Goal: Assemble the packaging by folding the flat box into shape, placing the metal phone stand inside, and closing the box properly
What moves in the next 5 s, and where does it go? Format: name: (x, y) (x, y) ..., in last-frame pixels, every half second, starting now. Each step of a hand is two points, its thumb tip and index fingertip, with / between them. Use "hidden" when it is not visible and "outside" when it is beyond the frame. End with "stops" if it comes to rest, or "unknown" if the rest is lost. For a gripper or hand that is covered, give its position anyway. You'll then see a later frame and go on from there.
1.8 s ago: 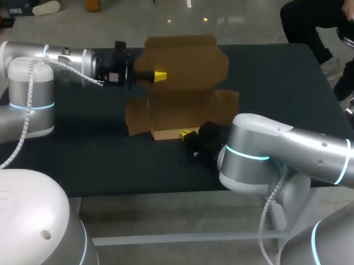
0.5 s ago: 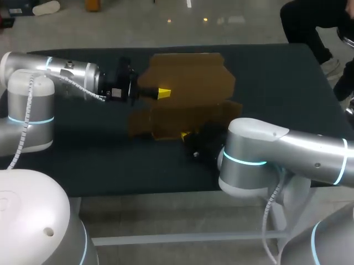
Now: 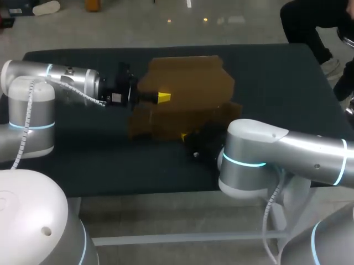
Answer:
brown cardboard box: (185, 100) (185, 100) (184, 99) (184, 98) (184, 98) (184, 98) (184, 98) (184, 98) (184, 98) (184, 97) (184, 92)
blue and white toy hockey stick: hidden hidden hidden hidden hidden hidden (352, 49) (327, 76) (275, 96) (280, 98) (271, 66)
hand on the left: (349, 17)/(352, 20) (350, 17)/(353, 20) (351, 18)/(353, 21) (351, 18)/(353, 21) (351, 18)/(353, 21) (350, 19)/(352, 23) (348, 20)/(351, 25) (334, 30)/(343, 32) (312, 38)/(324, 41) (325, 41)/(336, 47) (324, 41)/(334, 49)
robot's right gripper: (186, 135) (186, 135) (186, 135) (186, 135) (186, 135) (188, 140) (200, 146) (217, 150) (236, 151) (243, 149) (243, 145)

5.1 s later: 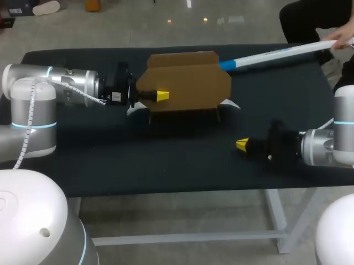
brown cardboard box: (184, 91) (184, 91) (184, 91) (184, 91) (184, 91) (184, 90) (185, 89) (185, 94) (186, 98) (186, 97) (188, 94)
blue and white toy hockey stick: (268, 57) hidden (207, 2) (207, 3) (207, 3) (207, 4) (207, 4) (207, 4) hidden hidden hidden
hand on the left: (323, 40)/(333, 49) (298, 2)/(305, 3) outside outside outside outside outside outside outside outside outside
robot's left gripper: (164, 94) (164, 94) (164, 94) (164, 94) (164, 94) (164, 93) (164, 84) (163, 81) (162, 81) (166, 77) (165, 74)
robot's right gripper: (242, 144) (236, 137) (235, 136) (235, 139) (237, 146) (237, 145) (242, 148) (247, 154) (248, 161) (248, 163) (246, 161)

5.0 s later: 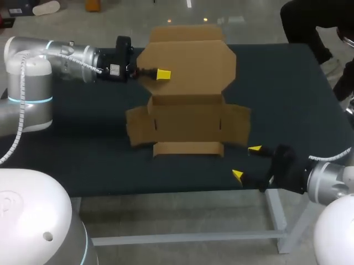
robot's right gripper: (246, 161) (245, 159) (244, 159) (242, 159) (231, 157) (224, 154) (220, 153) (210, 151) (199, 145) (191, 140) (188, 139)

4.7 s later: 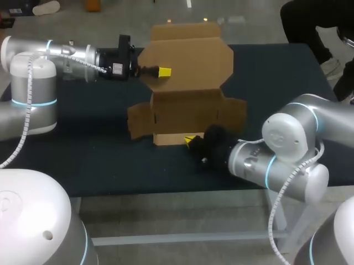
brown cardboard box: (186, 88) (186, 88) (186, 88) (186, 90) (187, 92) (188, 95) (187, 97) (188, 99) stops
blue and white toy hockey stick: hidden hidden hidden hidden (296, 6) (302, 7) (300, 8) hidden hidden (269, 8) (265, 5)
robot's left gripper: (165, 72) (165, 72) (166, 72) (166, 73) (165, 78) (168, 83) (166, 88) (167, 93) (167, 97) stops

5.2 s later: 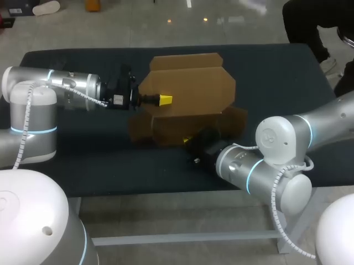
blue and white toy hockey stick: (248, 3) (199, 40) (180, 55) (180, 55) (209, 42) (262, 15) hidden (301, 12) hidden hidden hidden
hand on the left: outside (277, 31)/(270, 34) (252, 39)/(245, 42) (228, 46)/(221, 49) (248, 34)/(249, 39) outside outside (293, 15)/(303, 18) outside outside outside
hand on the right: outside (337, 16)/(340, 24) (324, 25)/(328, 31) (313, 34)/(316, 39) (327, 28)/(330, 32) outside outside outside outside outside outside
robot's right gripper: (188, 140) (188, 140) (188, 140) (187, 140) (192, 147) (210, 155) (228, 156) (245, 155) (261, 153) (268, 147) (261, 131)

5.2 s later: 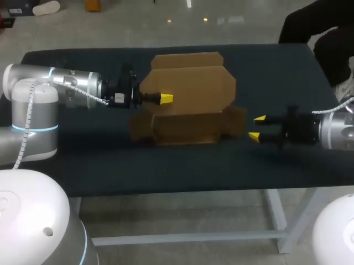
robot's right gripper: (257, 127) (249, 121) (241, 119) (238, 122) (234, 127) (229, 130) (222, 134) (222, 137) (219, 145) (220, 151) (231, 155)

